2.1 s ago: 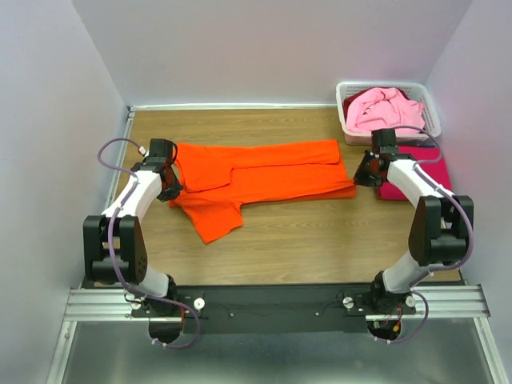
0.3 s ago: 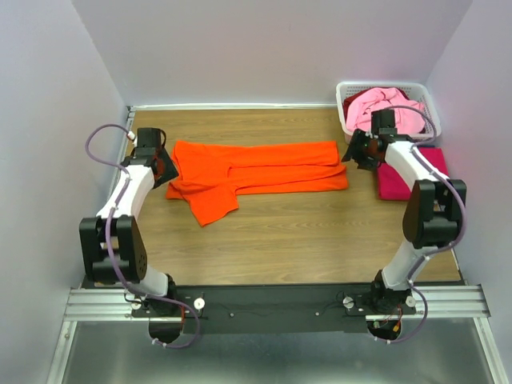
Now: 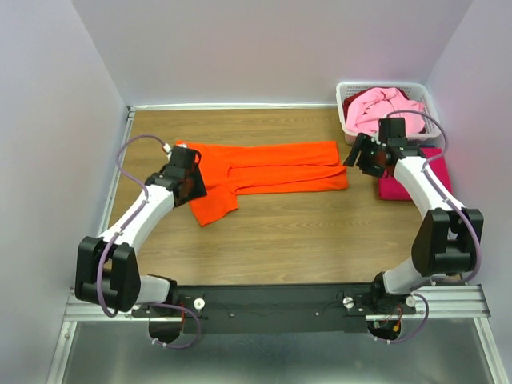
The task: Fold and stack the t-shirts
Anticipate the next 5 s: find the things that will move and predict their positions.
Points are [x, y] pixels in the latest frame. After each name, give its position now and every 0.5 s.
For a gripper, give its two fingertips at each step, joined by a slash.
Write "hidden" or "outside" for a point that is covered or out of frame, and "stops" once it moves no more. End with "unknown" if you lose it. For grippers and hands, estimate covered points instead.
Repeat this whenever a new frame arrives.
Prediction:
orange t-shirt: [250, 174] [250, 174] [252, 172] [255, 170] [256, 170] [256, 170] [256, 170] [256, 170] [260, 173] stops
robot's left gripper: [187, 197]/[201, 193] [200, 223]/[212, 221] [207, 215]/[207, 215] [210, 154]/[210, 154] [201, 143]/[201, 143] [194, 150]/[205, 146] [174, 169]/[184, 164] [169, 189]/[171, 188] [161, 200]/[161, 200] [160, 191]/[171, 184] [166, 196]/[176, 189]
robot's right gripper: [345, 164]/[361, 171] [340, 181]/[356, 188] [339, 182]/[355, 188] [338, 183]/[355, 189] [332, 183]/[348, 189] [319, 176]/[333, 180] [322, 170]/[334, 175] [328, 175]/[335, 180] [336, 186]/[342, 192] [320, 175]/[326, 178] [303, 183]/[307, 185]

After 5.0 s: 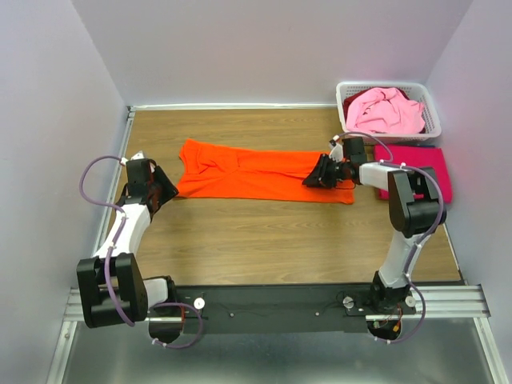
orange t-shirt: [261, 174] [261, 174] [261, 174] [261, 174] [261, 174] [261, 175] [260, 178] [259, 182] [259, 182] [257, 182] [256, 186]
robot's left gripper: [166, 196]/[176, 189] [172, 205]/[183, 197] [172, 199]/[181, 191] [173, 201]/[180, 192] [176, 198]/[180, 191] [176, 193]/[177, 190] [168, 201]/[168, 201] [163, 210]/[168, 202] [170, 184]/[172, 181] [180, 195]/[180, 195] [174, 210]/[174, 209]
robot's right gripper: [303, 183]/[307, 185] [319, 173]/[322, 175] [333, 176]/[341, 182] [338, 187]/[342, 194] [338, 187]/[341, 193] [344, 192]/[346, 197] [347, 193]/[349, 198] [348, 192]/[351, 197] [333, 174]/[336, 179] [328, 185]/[330, 190] [336, 188]/[339, 193]

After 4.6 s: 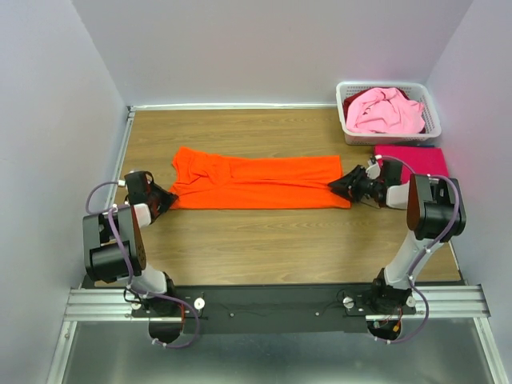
robot's left gripper: [175, 196]/[175, 196] [169, 211]/[171, 208] [165, 170]/[177, 164] [175, 159]/[185, 155] [179, 166]/[188, 164] [184, 169]/[189, 168] [187, 168]/[192, 166] [193, 164]/[193, 164] [195, 155]/[195, 155] [194, 156]/[194, 156] [200, 152]/[200, 152]
robot's right gripper: [329, 185]/[332, 190] [337, 188]/[341, 193] [282, 156]/[287, 157] [233, 168]/[237, 169] [223, 171]/[226, 171] [225, 172]/[225, 172] [225, 172]/[225, 172] [225, 173]/[225, 173] [228, 171]/[228, 171] stops

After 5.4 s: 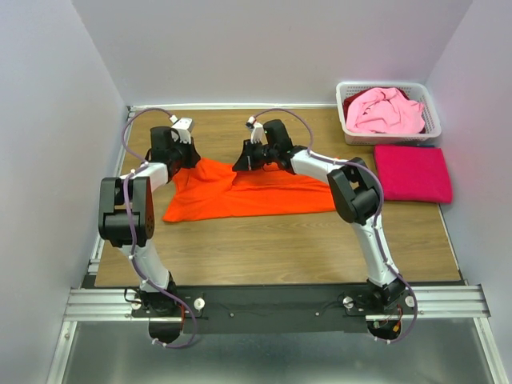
robot's left gripper: [200, 157]/[200, 157] [198, 156]/[198, 156] [198, 163]/[198, 163] [198, 175]/[199, 175] [193, 177]/[198, 178] [184, 174]/[191, 173] [180, 172]/[187, 171] [195, 189]/[200, 187] [182, 198]/[187, 194] [177, 201]/[181, 197] [175, 172]/[180, 168]
robot's right gripper: [233, 170]/[233, 170] [231, 175]/[231, 175] [230, 179]/[230, 179] [227, 185]/[228, 185] [230, 198]/[232, 197] [230, 191]/[233, 189] [215, 186]/[219, 185] [221, 197]/[225, 196] [270, 179]/[279, 179] [301, 200]/[313, 201] [289, 223]/[300, 223]

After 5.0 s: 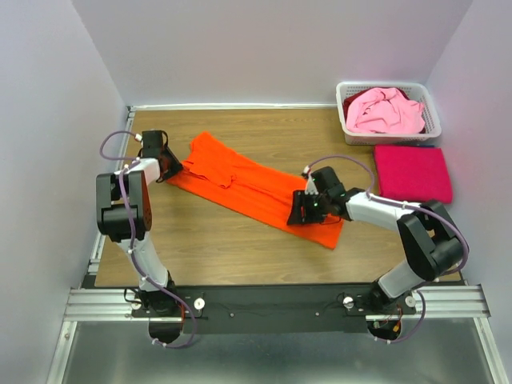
orange t-shirt: [256, 190] [256, 202] [256, 202] [256, 202] [255, 204] [254, 206] [254, 206] [254, 206] [250, 201] [245, 192] [244, 190]
robot's left gripper: [175, 172]/[180, 168] [169, 151]/[176, 147] [211, 152]/[214, 151] [221, 151]/[222, 150] [223, 145]/[224, 144] [211, 127]/[217, 126] [187, 157]/[188, 157] [192, 168]/[193, 167] [199, 144]/[201, 143] [207, 121]/[213, 120] [178, 86]/[189, 84]
robot's right gripper: [289, 223]/[300, 223] [271, 215]/[284, 213] [283, 215]/[293, 211] [287, 229]/[297, 225] [276, 246]/[286, 243] [275, 232]/[286, 228] [276, 238]/[281, 236] [279, 247]/[284, 244] [264, 246]/[269, 245] [248, 227]/[254, 226] [252, 223]/[258, 221]

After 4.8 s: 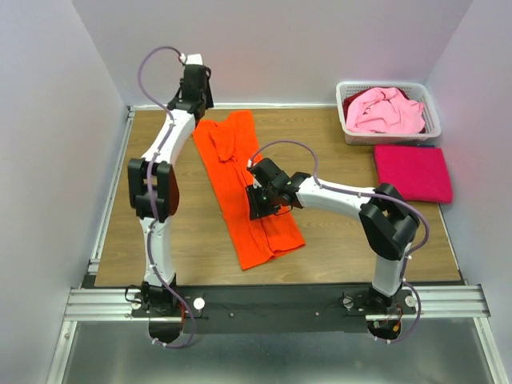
robot's left gripper: [195, 102]/[205, 100] [182, 134]/[193, 132] [201, 191]/[212, 190] [220, 216]/[229, 215] [232, 242]/[242, 241] [232, 256]/[243, 256] [230, 259]/[243, 257] [225, 266]/[238, 264] [223, 273]/[234, 271] [225, 273]/[234, 272] [234, 273]/[234, 273]
robot's right gripper: [251, 218]/[257, 216] [260, 245]/[266, 242] [271, 249]/[274, 248] [279, 253]/[280, 253] [290, 235]/[299, 233] [300, 239]/[308, 236] [297, 245]/[297, 244] [288, 255]/[288, 255] stops

